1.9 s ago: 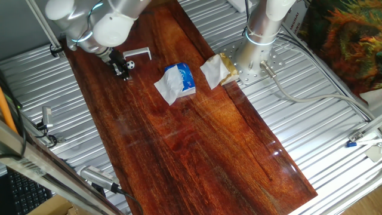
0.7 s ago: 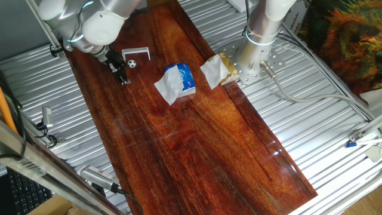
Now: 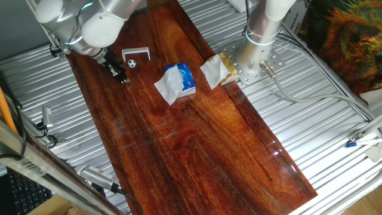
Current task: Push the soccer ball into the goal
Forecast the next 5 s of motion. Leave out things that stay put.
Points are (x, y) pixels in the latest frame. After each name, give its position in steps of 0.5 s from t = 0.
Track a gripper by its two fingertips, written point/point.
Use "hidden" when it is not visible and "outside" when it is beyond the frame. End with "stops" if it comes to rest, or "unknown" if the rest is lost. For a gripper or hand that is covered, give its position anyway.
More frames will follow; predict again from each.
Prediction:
gripper: (127, 82)/(124, 69) (128, 76)/(126, 74) (128, 73)/(128, 73) (129, 72)/(129, 72) (129, 72)/(129, 72) (129, 72)/(129, 72) (129, 73)/(129, 73) (128, 73)/(128, 73) (130, 70)/(128, 68) (132, 69)/(125, 60) (133, 67)/(124, 56)

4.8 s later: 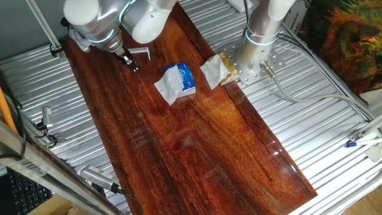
gripper: (133, 67)/(125, 56) (133, 67)/(124, 56) (133, 67)/(124, 56) (133, 67)/(124, 56) (133, 64)/(125, 54) (131, 60)/(128, 56) (130, 58)/(129, 57) (131, 59)/(128, 55) (132, 59)/(127, 53) (131, 56)/(126, 50) (130, 54)/(127, 51)

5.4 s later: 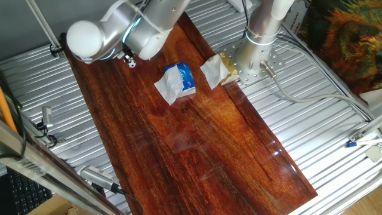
gripper: (128, 53)/(125, 50) (121, 47)/(118, 45) (119, 46)/(119, 46) (120, 47)/(120, 47) stops

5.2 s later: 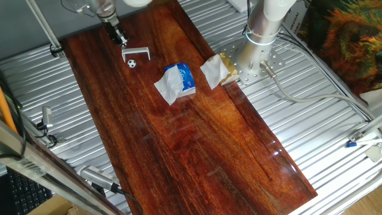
gripper: (122, 47)/(122, 47) (123, 46)/(123, 46) (125, 44)/(125, 44) (122, 43)/(122, 43) (122, 45)/(122, 45) (121, 51)/(121, 51) (121, 52)/(121, 52) (121, 51)/(121, 51) (123, 48)/(123, 48) (123, 53)/(123, 53) (124, 58)/(124, 58)

